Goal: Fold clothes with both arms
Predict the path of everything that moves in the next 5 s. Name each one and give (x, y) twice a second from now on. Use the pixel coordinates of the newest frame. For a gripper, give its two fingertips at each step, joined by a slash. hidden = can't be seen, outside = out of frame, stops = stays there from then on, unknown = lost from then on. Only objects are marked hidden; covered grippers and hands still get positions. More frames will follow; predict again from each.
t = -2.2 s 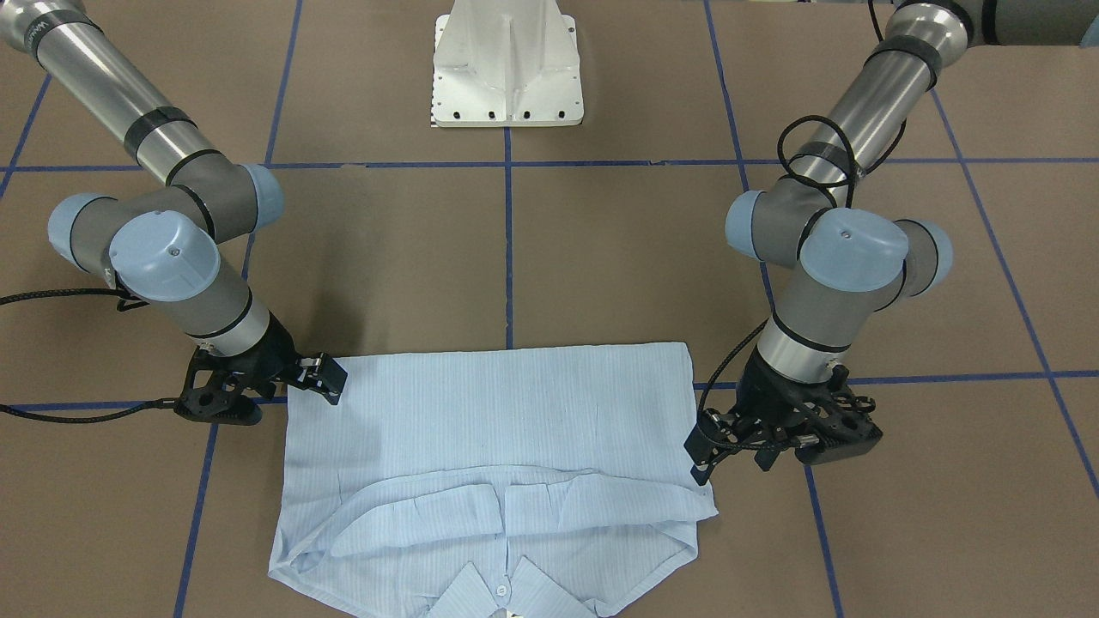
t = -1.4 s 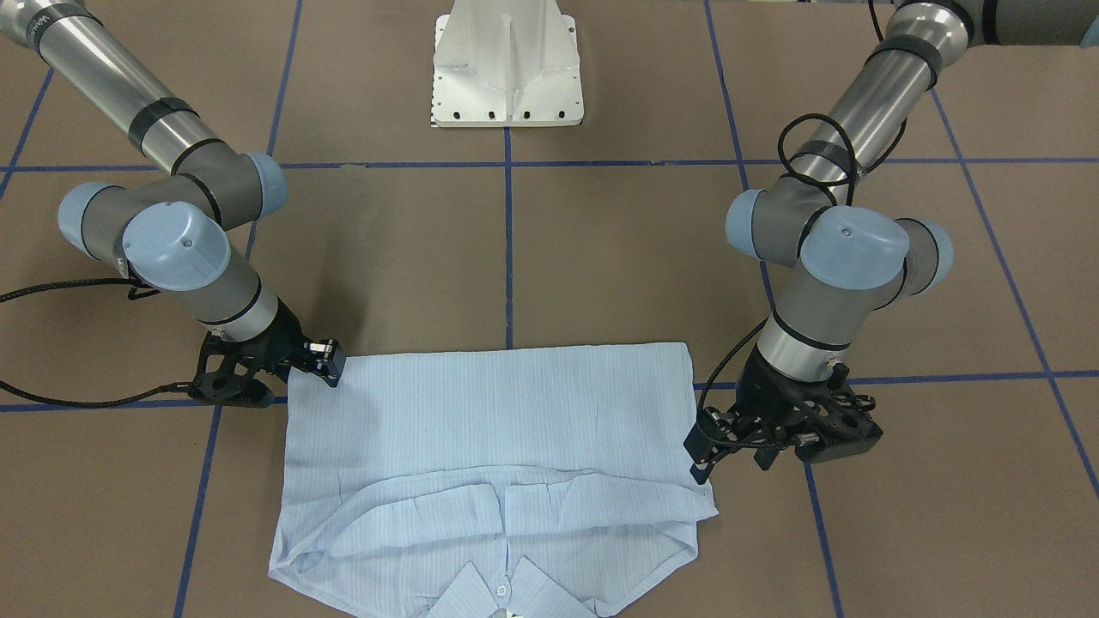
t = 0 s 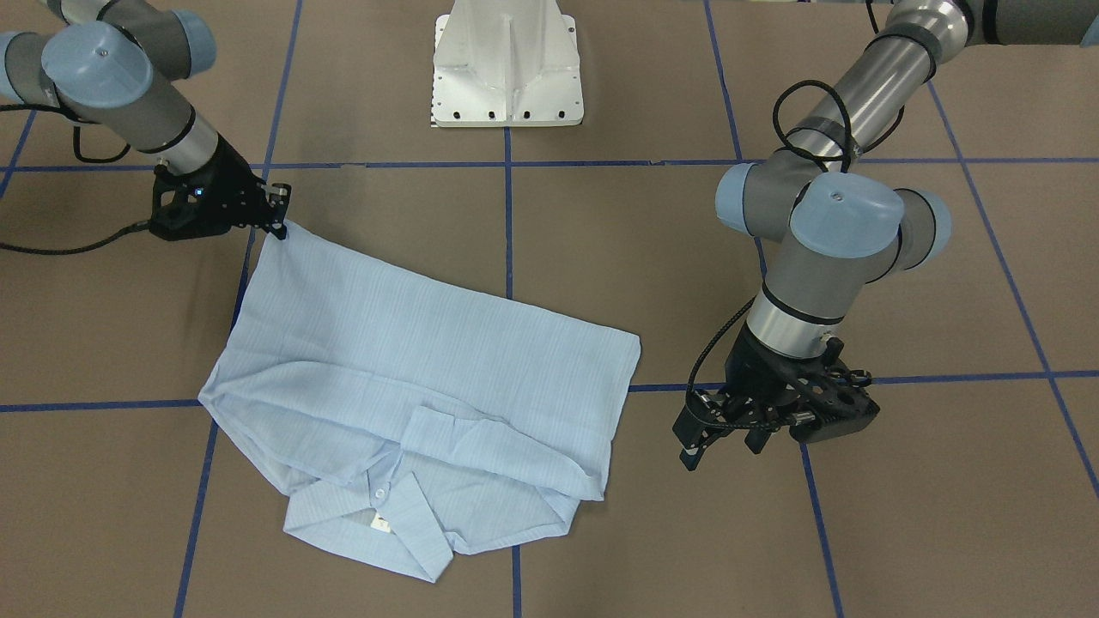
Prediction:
light blue shirt: (417, 398) (408, 352) (399, 305) (392, 268) (392, 268) (392, 268) (392, 268) (392, 268) (392, 268) (400, 274) (414, 283)
robot's left gripper: (749, 451)/(689, 465) (751, 436)/(693, 449) (735, 409)/(677, 418) (649, 342)/(593, 346) (587, 278)/(537, 286) (586, 283)/(543, 291) (589, 291)/(549, 299) (587, 295)/(552, 302) (582, 296)/(551, 303) (573, 297)/(551, 302) (563, 304)/(563, 304)
robot's right gripper: (284, 234)/(284, 234) (341, 120)/(340, 120) (371, 82)/(362, 85) (385, 97)/(339, 111) (387, 121)/(335, 136) (384, 127)/(332, 142) (383, 128)/(331, 143) (382, 129)/(330, 144) (379, 130)/(327, 145) (373, 132)/(320, 147) (366, 138)/(313, 151)

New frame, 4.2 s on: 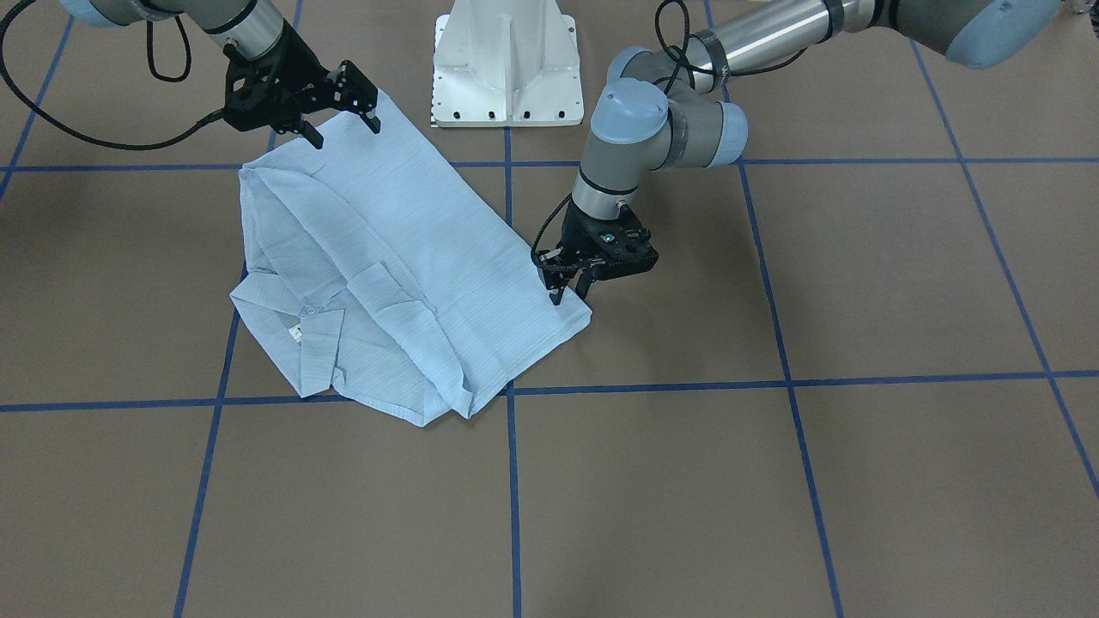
light blue shirt: (392, 268) (405, 277) (419, 287) (437, 307) (459, 339) (482, 372) stops
robot's left gripper: (579, 297)/(552, 303) (569, 298)/(551, 301) (575, 318)/(575, 318) (609, 390)/(609, 390) (605, 483)/(605, 483) (618, 504)/(615, 505) (661, 485)/(608, 494) (710, 384)/(652, 388) (736, 314)/(680, 314) stops
robot's right gripper: (377, 131)/(324, 145) (370, 135)/(318, 149) (364, 140)/(311, 153) (353, 154)/(299, 166) (349, 164)/(294, 176) (351, 174)/(296, 184) (371, 191)/(315, 203) (414, 199)/(354, 214) (465, 205)/(407, 220) (480, 216)/(425, 231) (474, 224)/(422, 239)

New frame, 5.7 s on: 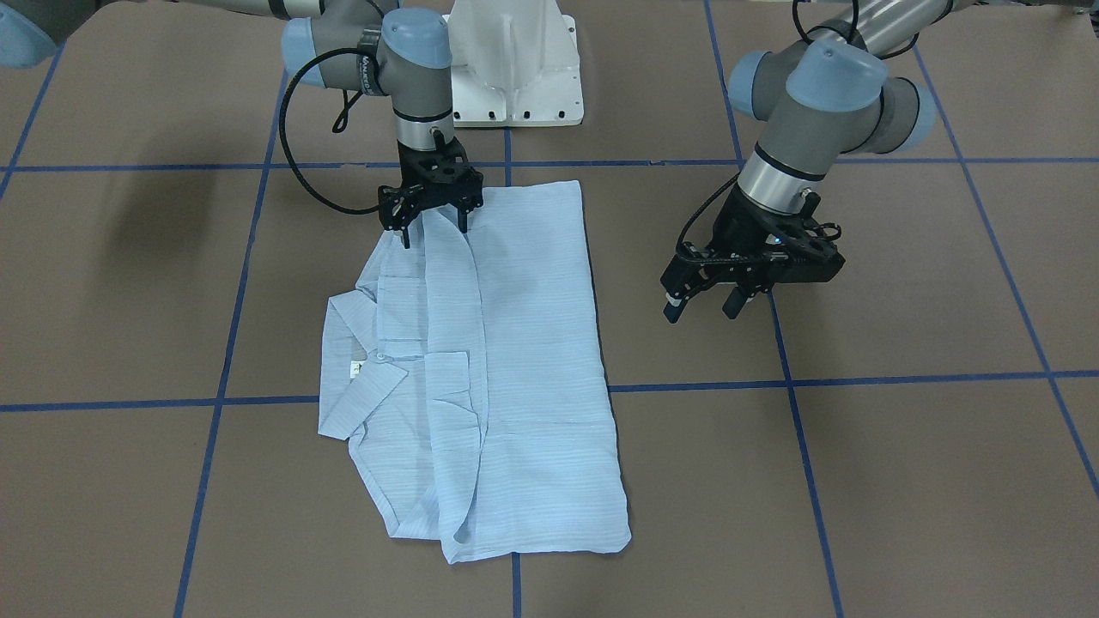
robot's left gripper: (725, 318)/(670, 320) (716, 314)/(662, 317) (705, 312)/(651, 313) (700, 311)/(645, 312) (701, 314)/(646, 315) (665, 297)/(610, 296) (608, 237)/(556, 238) (586, 190)/(536, 195) (586, 190)/(541, 195) (584, 195)/(546, 201) (582, 196)/(549, 201)
robot's right gripper: (459, 232)/(407, 246) (434, 245)/(379, 258) (357, 234)/(299, 246) (343, 228)/(282, 239) (404, 272)/(342, 286) (401, 270)/(336, 288) (389, 243)/(324, 257) (375, 224)/(310, 236) stops

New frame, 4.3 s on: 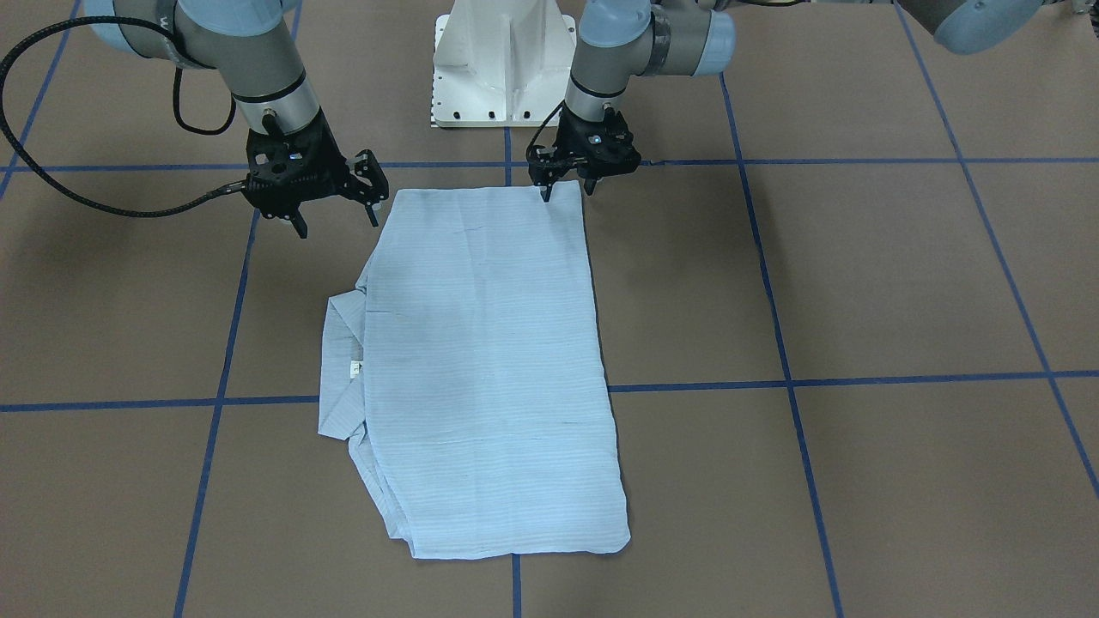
robot's left gripper: (585, 194)/(544, 200) (583, 196)/(548, 201) (580, 195)/(549, 200) (570, 195)/(552, 197) (557, 193)/(556, 193) stops
robot's right gripper: (374, 224)/(309, 235) (374, 224)/(309, 235) (374, 223)/(309, 234) (374, 223)/(309, 234) (375, 222)/(311, 232) (419, 198)/(362, 197) (435, 200)/(389, 183) (438, 203)/(395, 180) (436, 208)/(393, 183) stops

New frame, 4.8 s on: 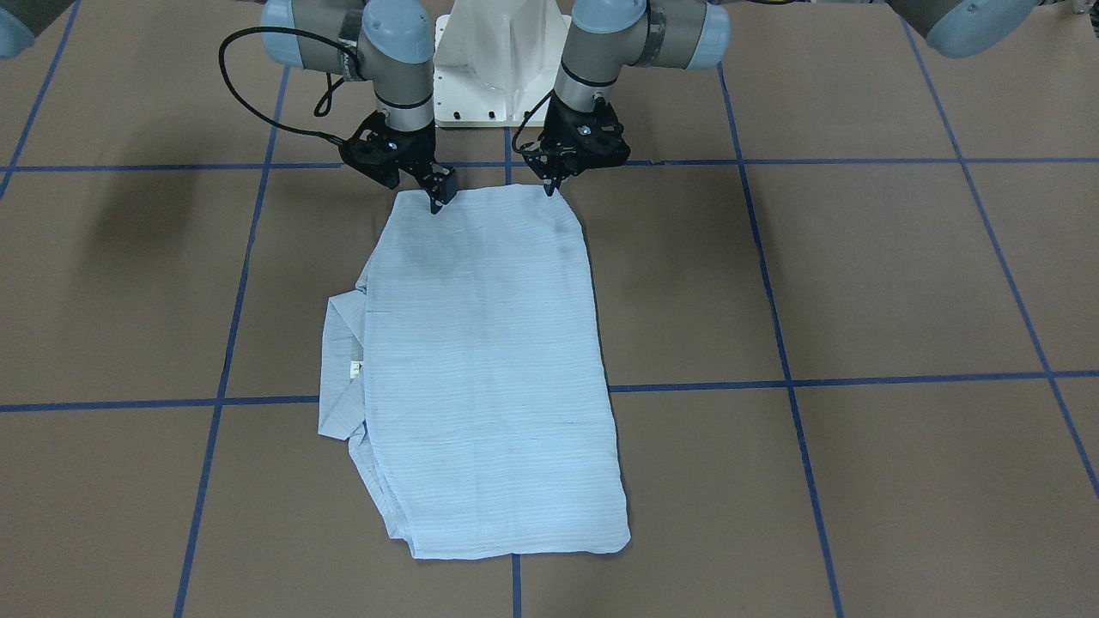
light blue shirt: (483, 373) (482, 372) (481, 371) (481, 371) (481, 370) (481, 369) (479, 341) (477, 313) (475, 305) (475, 321) (474, 338)
robot's left gripper: (549, 194)/(548, 194) (549, 195)/(549, 195) (550, 195)/(549, 195) (551, 196)/(550, 196) (550, 196)/(550, 196) (544, 186)/(543, 186) (540, 161)/(539, 161) (540, 129)/(540, 129) (548, 114)/(547, 114) (555, 155)/(554, 155) (546, 230)/(545, 230)
robot's right gripper: (435, 210)/(395, 187) (432, 209)/(400, 190) (433, 208)/(400, 190) (422, 203)/(413, 198) (419, 201)/(419, 201) (424, 195)/(423, 195) (428, 179)/(428, 178) (442, 128)/(441, 128) (438, 121)/(437, 120) (420, 160)/(419, 160) (414, 218)/(414, 218)

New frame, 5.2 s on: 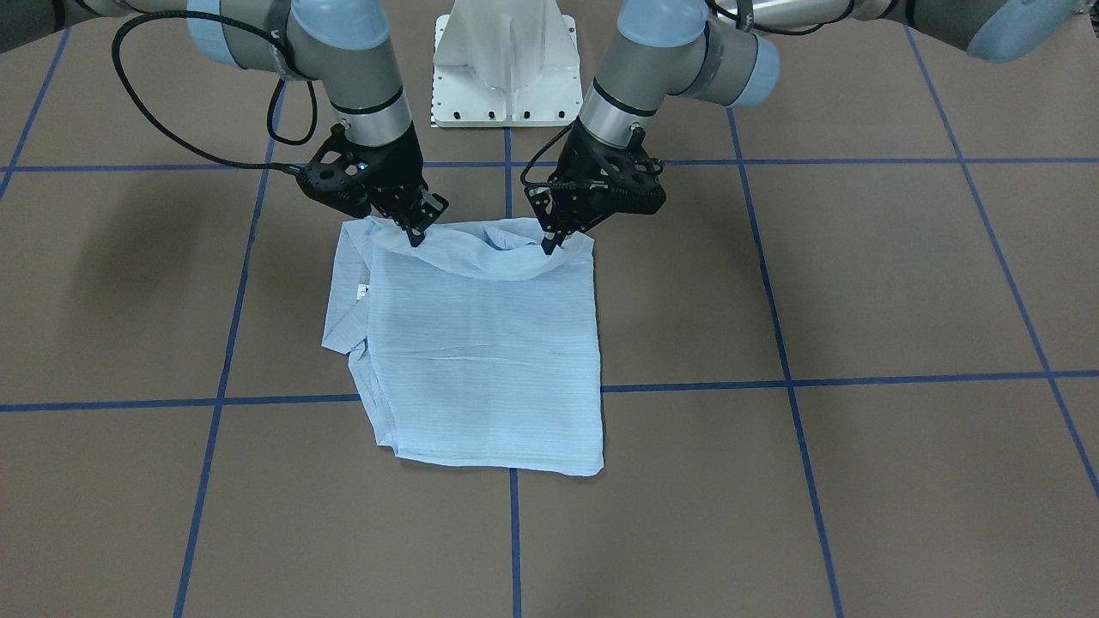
light blue shirt: (474, 343) (474, 352) (474, 360) stops
robot's left gripper: (548, 252)/(547, 252) (558, 295)/(558, 295) (548, 332)/(547, 332) (563, 355)/(562, 355) (566, 372)/(565, 372) (573, 379)/(572, 379) (577, 383)/(577, 383) (582, 386)/(578, 386) (624, 386)/(569, 395) (718, 392)/(663, 400) (909, 370)/(845, 369)
robot's right gripper: (416, 243)/(415, 242) (411, 309)/(410, 309) (404, 353)/(403, 353) (409, 383)/(408, 382) (414, 391)/(413, 390) (421, 399)/(420, 399) (418, 413)/(417, 412) (425, 418)/(411, 412) (449, 421)/(392, 398) (475, 391)/(411, 377) (365, 383)/(286, 381)

